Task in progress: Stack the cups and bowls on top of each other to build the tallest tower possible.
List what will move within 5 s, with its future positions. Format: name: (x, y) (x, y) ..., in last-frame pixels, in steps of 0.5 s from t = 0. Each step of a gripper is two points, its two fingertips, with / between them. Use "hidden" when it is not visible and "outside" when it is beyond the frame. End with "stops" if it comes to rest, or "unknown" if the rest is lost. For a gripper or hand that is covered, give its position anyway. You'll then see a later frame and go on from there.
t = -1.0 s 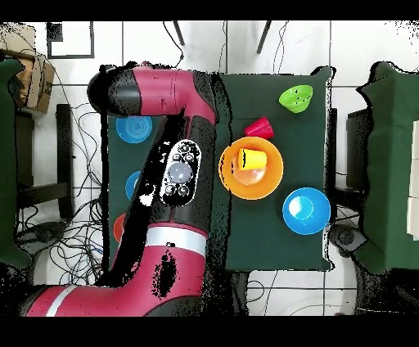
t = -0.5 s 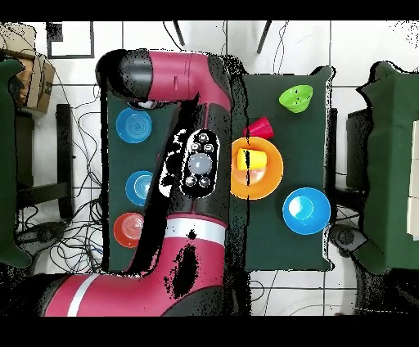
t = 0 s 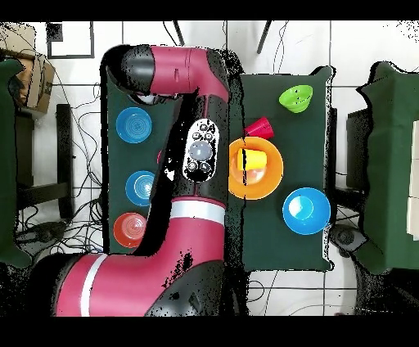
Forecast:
gripper: (167, 82)/(179, 90) (163, 91)/(175, 97) (156, 98)/(168, 104) (155, 99)/(166, 105) (151, 95)/(163, 101) (139, 98)/(151, 103) (135, 102)/(147, 107) (141, 107)/(153, 112) (152, 111)/(163, 116) (155, 114)/(166, 119) (152, 116)/(163, 121)

